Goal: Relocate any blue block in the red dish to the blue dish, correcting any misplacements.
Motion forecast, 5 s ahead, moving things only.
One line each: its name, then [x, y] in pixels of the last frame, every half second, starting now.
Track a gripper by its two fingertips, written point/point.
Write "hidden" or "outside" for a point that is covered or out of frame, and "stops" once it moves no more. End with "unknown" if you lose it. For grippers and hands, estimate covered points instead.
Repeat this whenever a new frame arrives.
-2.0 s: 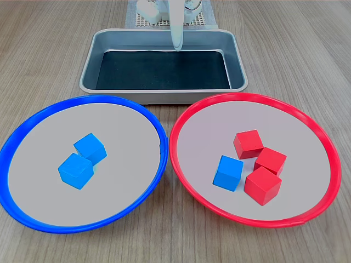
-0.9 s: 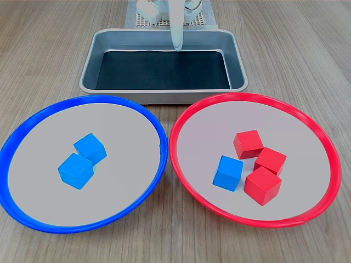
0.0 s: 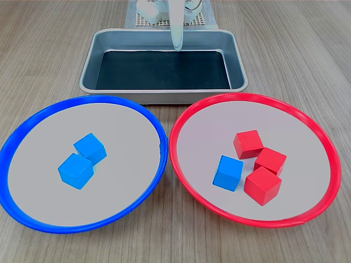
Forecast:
white robot gripper: [177, 47]/[178, 50] [175, 47]/[176, 50] [173, 44]/[175, 49] outside outside outside [149, 134]/[177, 121] [196, 145]/[210, 128] [210, 158]/[218, 138] [215, 179]/[222, 151] [221, 180]/[227, 153]

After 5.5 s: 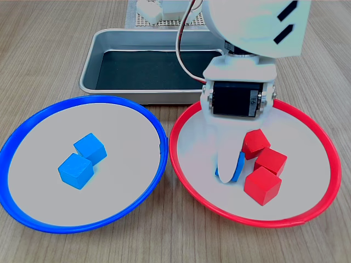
blue block: [230, 165] [199, 114] [168, 63] [97, 63] [85, 112] [100, 141] [112, 151] [106, 164] [102, 172] stops
white robot gripper: [225, 180]/[232, 155] [192, 128]/[204, 105] [158, 76]/[176, 56] [82, 76]/[106, 59] [67, 125]/[95, 105] [83, 156]/[108, 133] [99, 164]/[120, 140] [107, 146]/[123, 134] [152, 77]/[160, 78] [188, 26]/[189, 32] [178, 36]/[179, 41]

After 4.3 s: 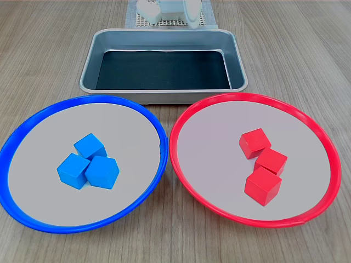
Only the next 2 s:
white robot gripper: [193, 20]/[194, 27] [182, 33]/[182, 38] [174, 40]/[174, 44] [167, 45]/[168, 49] [168, 47]/[168, 51]

